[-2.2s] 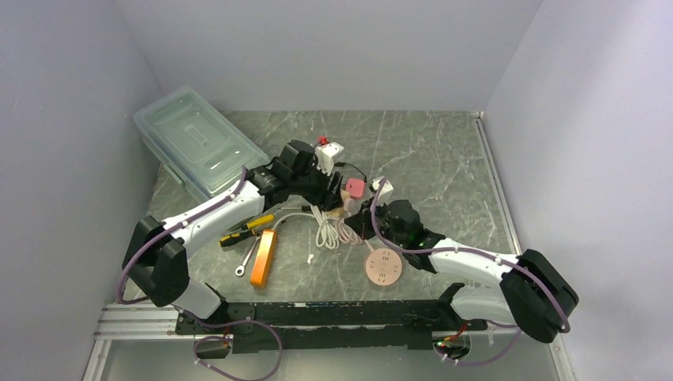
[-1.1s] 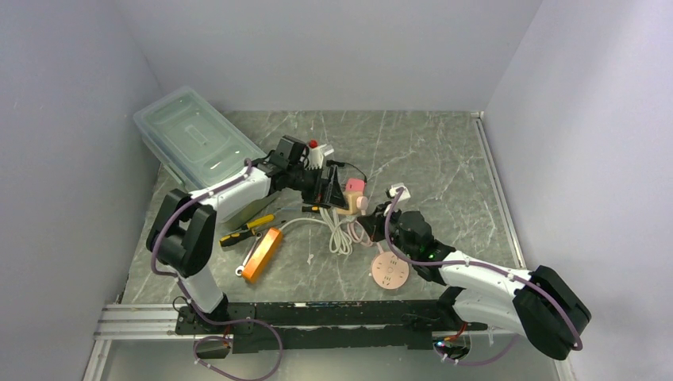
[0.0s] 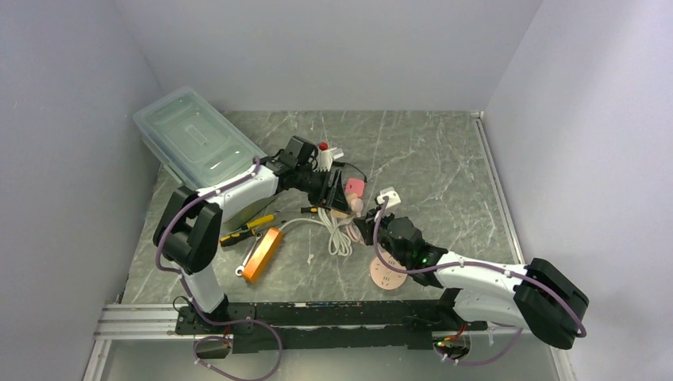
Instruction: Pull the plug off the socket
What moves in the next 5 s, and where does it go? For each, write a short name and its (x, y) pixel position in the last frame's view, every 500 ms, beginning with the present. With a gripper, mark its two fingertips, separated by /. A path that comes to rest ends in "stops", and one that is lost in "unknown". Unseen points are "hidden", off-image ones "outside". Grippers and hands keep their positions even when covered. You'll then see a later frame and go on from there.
round pink power socket: (388, 272) (391, 273) (387, 270) (383, 268) (384, 270) (380, 269) stops
tan cube socket: (344, 207) (348, 209) (343, 205) (340, 203) (343, 204) (339, 201) (340, 202) (340, 201) (334, 197) (333, 197) (339, 200)
coiled white cable: (336, 234) (337, 233) (334, 231) (331, 229) stops
robot's left gripper: (340, 212)/(350, 213) (340, 210)/(354, 215) (338, 210)/(350, 215) (331, 206)/(343, 212) (334, 205)/(347, 214) (329, 204)/(341, 211) (328, 202)/(340, 210) (331, 204)/(343, 213) (323, 200)/(335, 207) stops
robot's right gripper: (356, 218)/(357, 218) (359, 220)/(360, 220) (356, 219)/(357, 219) (348, 216)/(349, 216) (355, 218)/(355, 218) (348, 216)/(348, 216) (348, 216)/(349, 216) (352, 218)/(352, 218) (342, 212)/(342, 212) (343, 213)/(344, 213) (348, 216)/(349, 216)

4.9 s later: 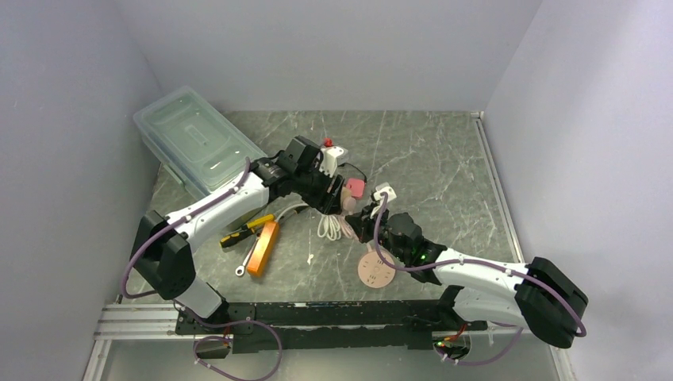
round pink power socket: (376, 268) (373, 268) (369, 267) (365, 266) (366, 267) (361, 263) (359, 264) (358, 264) (352, 259) (353, 269) (351, 274)
tan cube socket: (340, 200) (337, 198) (334, 196) (331, 194) (332, 194) (326, 191) (326, 191) (326, 191) (319, 188) (332, 196) (337, 201)
pink plug: (350, 203) (347, 201) (344, 200) (341, 198) (341, 199) (335, 194) (336, 194) (335, 194) (329, 191) (340, 202) (346, 207)
coiled white cable: (329, 225) (326, 224) (324, 223) (321, 222) (324, 222) (321, 219) (322, 219) (320, 218) (313, 214) (317, 219) (320, 222)
robot's left gripper: (326, 201)/(339, 210) (326, 202)/(340, 211) (315, 195)/(327, 200) (318, 196)/(331, 203) (325, 200)/(338, 208) (312, 193)/(324, 196) (313, 196)/(326, 200) (319, 197)/(332, 203) (306, 191)/(320, 196) (318, 197)/(332, 207) (325, 201)/(337, 213)
robot's right gripper: (348, 215)/(348, 215) (348, 217)/(349, 217) (334, 208)/(335, 207) (339, 211)/(340, 211) (348, 215)/(348, 215) (332, 205)/(332, 205) (336, 209)/(337, 209) (343, 212)/(343, 212) (339, 216)/(359, 207) stops

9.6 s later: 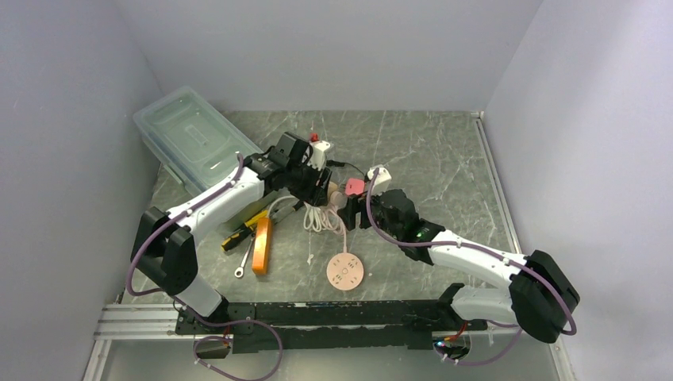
round pink power socket: (345, 270) (345, 274) (345, 276) (345, 277) (344, 280) stops
tan cube socket: (327, 192) (332, 196) (336, 199) (338, 201) (338, 203) stops
pink plug: (336, 198) (340, 202) (344, 206) (346, 208) (346, 211) stops
coiled white cable: (317, 218) (318, 220) (319, 222) (321, 224) (323, 226) (324, 227) (324, 227) (324, 228) (325, 228) (327, 229) (330, 232)
robot's left gripper: (313, 195)/(327, 203) (319, 199)/(333, 209) (322, 201)/(335, 212) (324, 201)/(337, 212) (324, 206)/(337, 216) (327, 205)/(340, 215) (324, 207)/(337, 218) (327, 204)/(339, 214) (325, 209)/(338, 219) (328, 204)/(340, 214) (324, 200)/(340, 212)

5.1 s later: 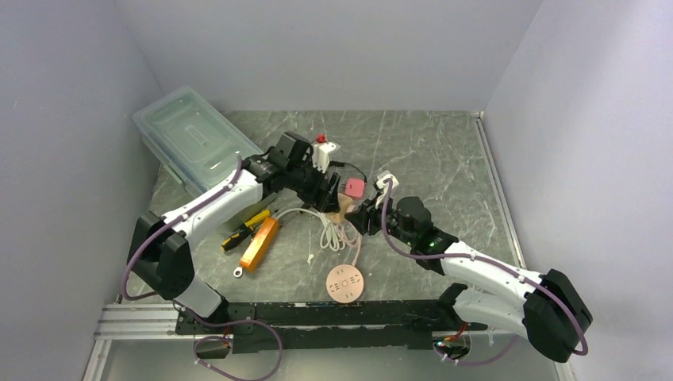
round pink power socket: (345, 284) (345, 284) (345, 285) (345, 285) (345, 285) (345, 286) (344, 286) (343, 287) (344, 277) (358, 245) (378, 217)
pink plug: (351, 211) (352, 212) (352, 212) (350, 212) (351, 212) (352, 212) (351, 214) (350, 215) (356, 207) (372, 171) (402, 156)
coiled white cable: (330, 233) (331, 233) (332, 234) (332, 234) (332, 234) (332, 234) (332, 234) (332, 235) (324, 229) (332, 225) (342, 218)
robot's left gripper: (323, 197)/(339, 209) (328, 200)/(343, 209) (334, 209)/(345, 214) (335, 211)/(346, 215) (333, 210)/(344, 214) (333, 210)/(344, 216) (332, 210)/(344, 216) (330, 212)/(342, 217) (326, 207)/(339, 212) (325, 203)/(336, 211) (325, 197)/(336, 206)
robot's right gripper: (346, 214)/(354, 209) (347, 217)/(355, 211) (348, 218)/(356, 212) (348, 218)/(356, 212) (346, 216)/(355, 210) (346, 219)/(354, 213) (347, 218)/(356, 212) (344, 221)/(353, 214) (351, 211)/(360, 205) (367, 183)/(378, 181) (410, 153)/(421, 156)

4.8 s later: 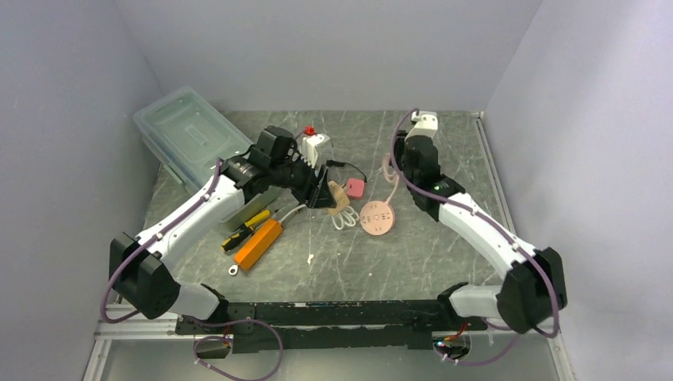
round pink power socket: (376, 217) (382, 216) (386, 217) (386, 217) (386, 217) (388, 218) (390, 220) (390, 220) hidden hidden hidden
tan cube socket: (335, 198) (332, 199) (332, 195) (339, 186) (345, 183) (349, 188) (350, 190) (353, 198) (354, 211) (347, 219) (345, 219)
pink plug: (396, 150) (414, 167) (423, 178) (428, 181) stops
coiled white cable: (344, 217) (337, 220) (335, 217) (341, 209) (346, 207) (348, 213) (349, 216) (354, 228) (359, 249) (355, 262) (354, 263)
robot's left gripper: (326, 195)/(336, 204) (322, 197)/(334, 205) (317, 195)/(330, 201) (331, 177)/(343, 180) (338, 187)/(347, 187) (341, 188)/(349, 187) (341, 187)/(349, 186) (333, 189)/(351, 193) (335, 203)/(351, 227) (333, 216)/(347, 240) (333, 223)/(347, 243)
robot's right gripper: (396, 147)/(407, 148) (417, 165)/(427, 169) (409, 167)/(435, 175) (379, 177)/(401, 170) (354, 221)/(369, 207) (348, 207)/(357, 200) (350, 201)/(353, 199) (359, 212)/(363, 210) (359, 230)/(363, 229) (353, 237)/(357, 235) (351, 236)/(354, 234)

